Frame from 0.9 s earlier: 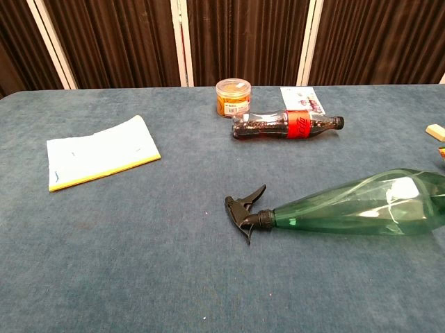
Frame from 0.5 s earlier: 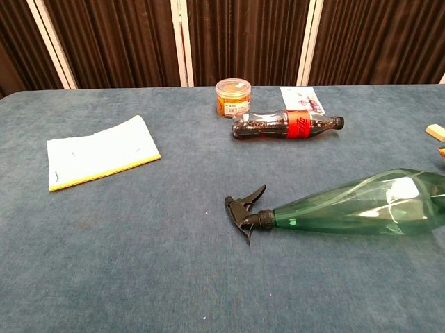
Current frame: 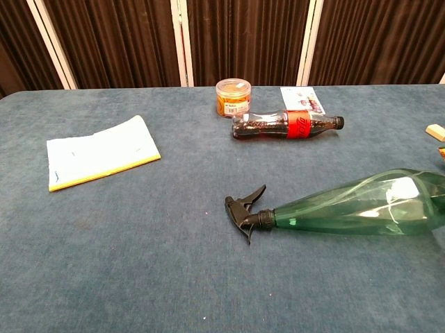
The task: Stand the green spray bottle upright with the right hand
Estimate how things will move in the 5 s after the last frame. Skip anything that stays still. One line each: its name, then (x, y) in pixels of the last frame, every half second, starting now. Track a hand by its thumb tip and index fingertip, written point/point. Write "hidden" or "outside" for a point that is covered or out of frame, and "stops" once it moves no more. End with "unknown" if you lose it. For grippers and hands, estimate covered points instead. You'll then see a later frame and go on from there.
green spray bottle: (356, 207) (356, 207) (356, 207) (357, 206) (358, 198) (343, 181) (306, 145) (329, 83) (334, 116) (328, 140) (314, 135)
right robot hand: outside outside (372, 270)/(306, 190) (367, 252)/(304, 191) (357, 232)/(304, 184) (341, 213)/(292, 166) (301, 183)/(275, 104) (319, 86)/(332, 26) (363, 77)/(373, 23) (370, 90)/(378, 29) (348, 131)/(359, 37)

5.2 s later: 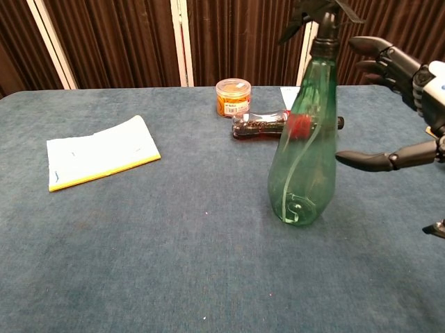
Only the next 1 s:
right robot hand: (337, 156)/(350, 42) (378, 151)/(384, 33) outside

